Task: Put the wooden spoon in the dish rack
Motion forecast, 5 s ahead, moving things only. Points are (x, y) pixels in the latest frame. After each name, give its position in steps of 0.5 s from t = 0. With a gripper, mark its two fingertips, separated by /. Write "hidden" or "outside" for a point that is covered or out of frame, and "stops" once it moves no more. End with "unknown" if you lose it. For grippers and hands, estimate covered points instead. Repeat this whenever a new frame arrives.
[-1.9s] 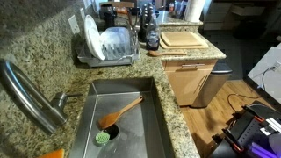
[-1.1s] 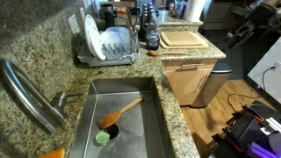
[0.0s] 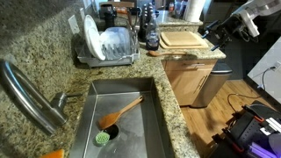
gripper: (212, 50)/(203, 39) (210, 52)/(201, 41) (198, 54)/(189, 44) (197, 56)/(188, 48) (183, 56)/(177, 49) (181, 55)/(177, 48) (177, 57)/(173, 49) (173, 57)/(169, 50) (170, 56)/(167, 48) (170, 58)/(167, 51) (170, 59)/(167, 51)

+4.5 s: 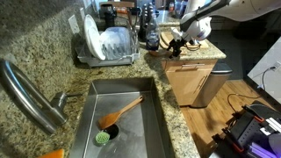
wooden spoon: (166, 54) (166, 54) (166, 54) (166, 54) (167, 54) (169, 54) (169, 50) (173, 43) (174, 42) (165, 33) (162, 21)
gripper: (170, 58)/(167, 51) (170, 59)/(167, 51) (170, 61)/(167, 53) (170, 60)/(167, 53) (168, 55)/(167, 52) (171, 54)/(170, 52) (168, 52)/(167, 50) (177, 45)/(175, 44) (178, 45)/(176, 43) (167, 35)/(165, 34) (165, 31)/(163, 30)

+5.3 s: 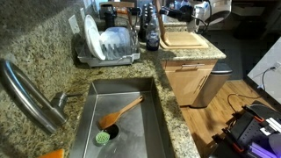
wooden spoon: (159, 13) (156, 11) (153, 10) (148, 9) (143, 10) (141, 12) (139, 11) (138, 9) (136, 9) (137, 10) (136, 12)
gripper: (160, 13)/(159, 12) (160, 12)/(158, 11) (153, 11)/(151, 10) (148, 9)/(146, 9) (145, 9)/(143, 8) (141, 14)/(140, 13) (140, 13)/(139, 12) (139, 11)/(138, 10) (137, 10)/(137, 9) (138, 12)/(137, 11) (138, 14)/(137, 13)

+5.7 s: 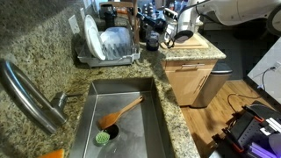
wooden spoon: (135, 14) (135, 17) (136, 21) (137, 23) (138, 25) (139, 28) stops
gripper: (137, 16)/(136, 15) (137, 18)/(136, 17) (137, 23)/(136, 22) (138, 28)/(138, 27) (139, 29)/(139, 28) (139, 31)/(139, 30) (140, 35)/(139, 34) (139, 35)/(139, 34) (141, 24)/(140, 22) outside outside

